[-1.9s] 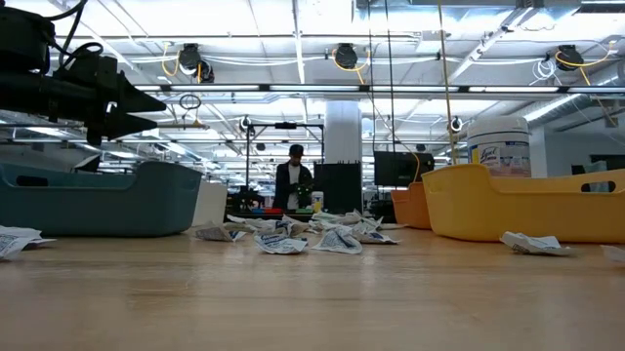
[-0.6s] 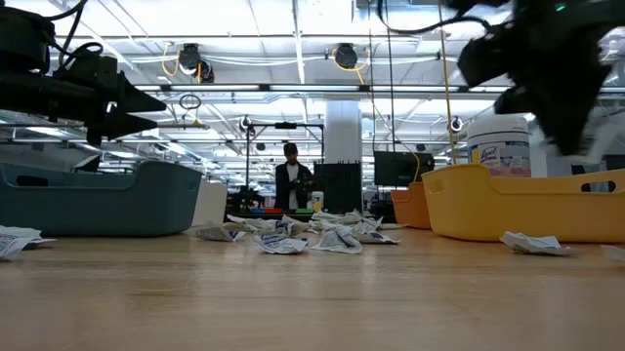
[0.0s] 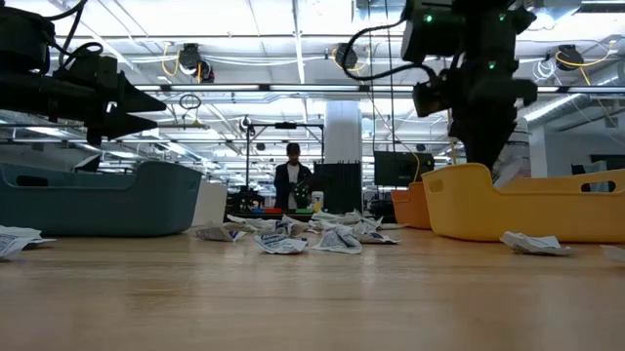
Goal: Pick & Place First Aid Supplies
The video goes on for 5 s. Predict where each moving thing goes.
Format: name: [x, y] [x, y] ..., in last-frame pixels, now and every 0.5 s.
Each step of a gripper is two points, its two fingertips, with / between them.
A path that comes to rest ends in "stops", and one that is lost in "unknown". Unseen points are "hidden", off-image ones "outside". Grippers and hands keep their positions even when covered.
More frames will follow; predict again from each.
white printed packet: [502, 175] [496, 192] hidden hidden hidden hidden hidden hidden hidden hidden hidden
robot's right gripper: [472, 174]/[472, 174] [468, 192]/[467, 192] [495, 161]/[497, 166] [542, 135]/[549, 143] outside outside outside outside outside outside outside

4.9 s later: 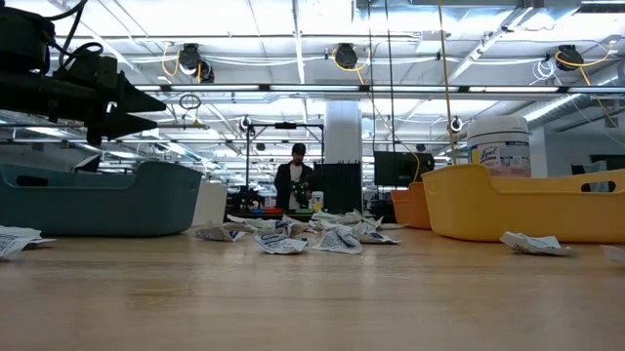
robot's right gripper: outside outside [600, 102]/[599, 102] [502, 148]/[502, 148] [498, 197]/[498, 197] [497, 189]/[503, 187] [498, 158]/[524, 158] [549, 143]/[596, 145] [515, 153]/[561, 155] [498, 186]/[544, 185] [492, 228]/[535, 227]

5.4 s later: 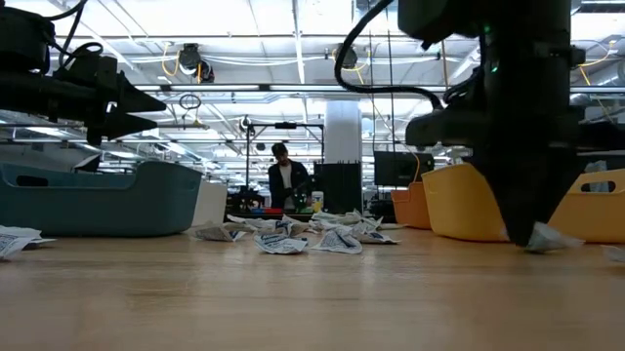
white printed packet: [541, 237] [565, 155] [556, 151] [555, 191] hidden hidden hidden hidden hidden hidden hidden
robot's right gripper: [520, 223]/[522, 222] [552, 140]/[552, 141] [546, 140]/[546, 140] [541, 183]/[541, 183] [552, 184]/[550, 185] [499, 151]/[506, 155] [481, 129]/[517, 135] [528, 113]/[574, 122] [583, 82]/outside outside outside

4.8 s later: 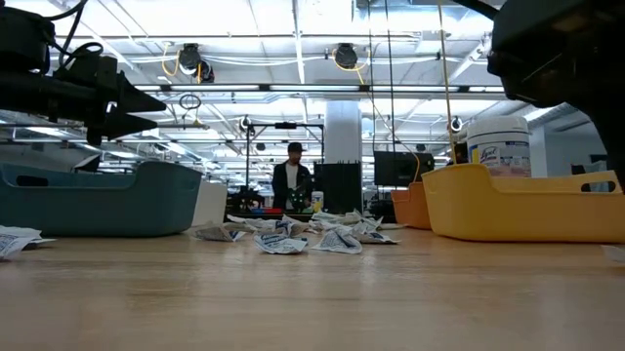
white printed packet: hidden [619, 242] [619, 242] [618, 243] [617, 247] [610, 249] [600, 247] [591, 246] [590, 250] [588, 254] [592, 240]
white printed packet: [616, 253] [615, 255] [614, 255] [613, 254] [616, 257] [614, 258] [606, 258] [600, 259] stops
robot's right gripper: outside outside outside outside outside outside outside [582, 177]/[583, 178] [602, 191]/[618, 188] [608, 228]/[617, 227] [618, 208]/[618, 208]

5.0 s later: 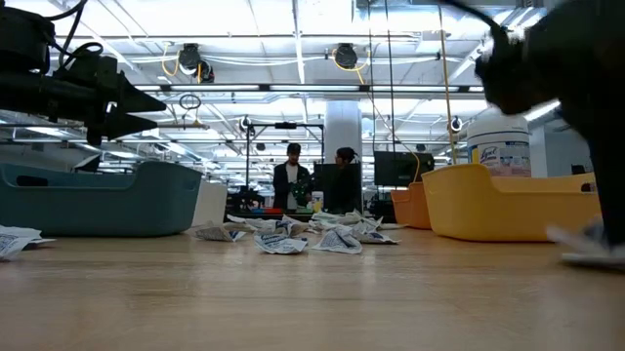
white printed packet: [592, 240] [596, 116] [545, 160] hidden hidden hidden hidden hidden hidden hidden hidden
white printed packet: [599, 260] [599, 258] [599, 258] [599, 258] [599, 258] [599, 258] [599, 258] [598, 259] [592, 257] [572, 238] [543, 203]
robot's right gripper: [618, 208]/[618, 208] [592, 101]/[592, 102] [531, 140]/[532, 140] [505, 188]/[506, 188] [488, 180]/[503, 183] [495, 131]/[504, 139] [582, 111]/[580, 125] [613, 206]/[613, 209] [609, 254]/[607, 251] [595, 183]/[594, 184] [596, 112]/[595, 113]

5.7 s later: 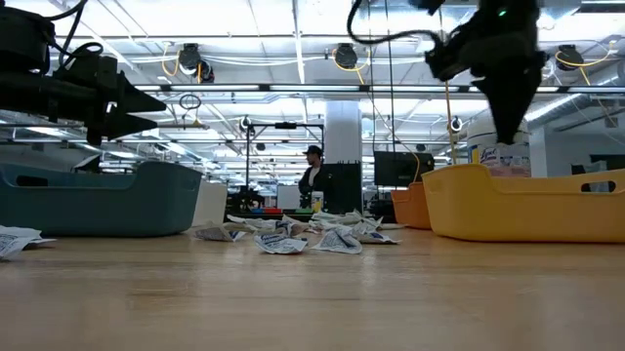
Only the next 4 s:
robot's right gripper: [501, 133]/[502, 132] [466, 169]/[467, 169] [478, 193]/[486, 191] [497, 186]/[514, 184] [512, 152]/[531, 154] [575, 128]/[598, 134] outside outside outside

